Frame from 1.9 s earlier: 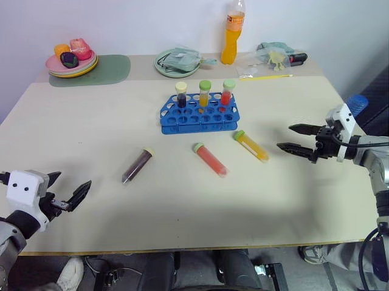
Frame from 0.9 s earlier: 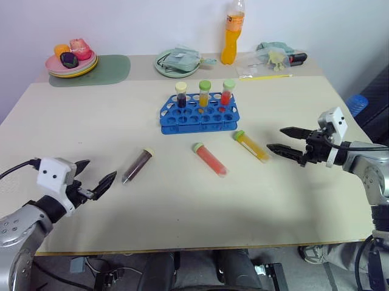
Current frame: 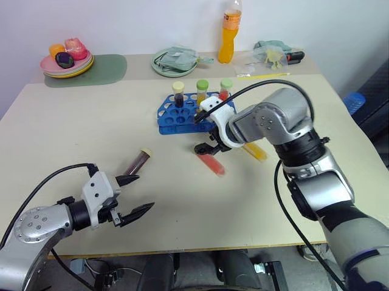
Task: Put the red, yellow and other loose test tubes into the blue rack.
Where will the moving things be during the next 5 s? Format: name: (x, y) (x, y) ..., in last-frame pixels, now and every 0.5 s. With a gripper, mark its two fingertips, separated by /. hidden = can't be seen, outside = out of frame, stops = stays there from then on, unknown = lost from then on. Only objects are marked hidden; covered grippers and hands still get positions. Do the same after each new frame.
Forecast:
red test tube with green cap: (210, 160) (211, 155) (220, 119) (229, 92) (230, 99) (229, 101) (227, 104) (227, 106) (229, 108) stops
left gripper: (140, 176)/(155, 202) (139, 175)/(155, 200) (140, 159)/(160, 181) (150, 141)/(175, 160) (158, 144)/(182, 164) (161, 146)/(184, 165) (161, 146)/(185, 165) (165, 151)/(188, 172) (175, 161)/(194, 186) (184, 172)/(201, 199) (185, 173)/(201, 200)
right gripper: (195, 150)/(215, 134) (200, 156)/(218, 146) (211, 118)/(226, 113) (222, 88)/(236, 86) (224, 93)/(236, 92) (224, 95)/(236, 94) (222, 99)/(234, 98) (224, 110)/(239, 105) (231, 126)/(248, 116) (239, 143)/(258, 128) (247, 148)/(259, 138)

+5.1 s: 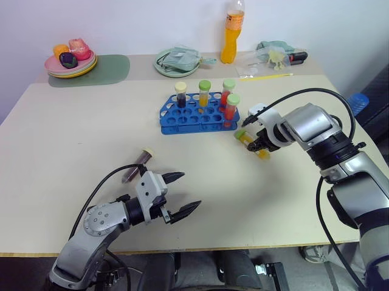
yellow test tube with green cap: (252, 145) (199, 101) (205, 96) (203, 102) (203, 104) (201, 112) (201, 112) (204, 112) (207, 112) (210, 112) (211, 112)
dark purple test tube with cream cap: (137, 166) (133, 168) (136, 167) (136, 167) (136, 167) (133, 168) (132, 169) (135, 167) (144, 144) (158, 108) (174, 99)
left gripper: (185, 173)/(202, 201) (171, 158)/(191, 181) (157, 136)/(182, 153) (157, 136)/(183, 153) (160, 139)/(185, 155) (150, 138)/(176, 153) (126, 161)/(137, 164) (132, 159)/(142, 165) (141, 139)/(153, 144) (153, 106)/(165, 108) (168, 97)/(181, 99)
right gripper: (249, 149)/(259, 140) (191, 107)/(205, 96) (198, 95)/(213, 94) (196, 100)/(210, 98) (196, 101)/(210, 100) (190, 87)/(216, 77) (197, 169)/(199, 137) (198, 178)/(199, 145) (196, 172)/(200, 142) (192, 159)/(203, 135) (195, 153)/(209, 131)

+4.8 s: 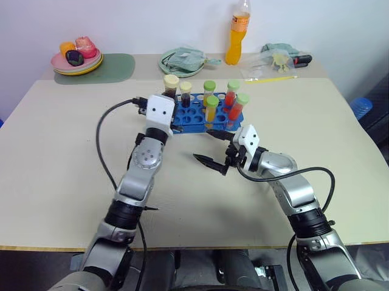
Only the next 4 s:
dark purple test tube with cream cap: (170, 97) (181, 103) (185, 104) (190, 104) (189, 104) (188, 105) (188, 106) (186, 108) (184, 112)
left gripper: (163, 96)/(177, 97) (175, 100)/(188, 101) (180, 101)/(193, 102) (185, 101)/(198, 102) (183, 101)/(196, 102) (182, 102)/(195, 104) (182, 103)/(195, 105) (177, 102)/(195, 105) (169, 98)/(196, 105)
right gripper: (193, 154)/(205, 131) (199, 151)/(214, 130) (201, 151)/(215, 130) (201, 152)/(215, 130) (200, 152)/(215, 130) (199, 153)/(214, 130) (199, 153)/(213, 131) (200, 154)/(214, 131) (202, 155)/(215, 132)

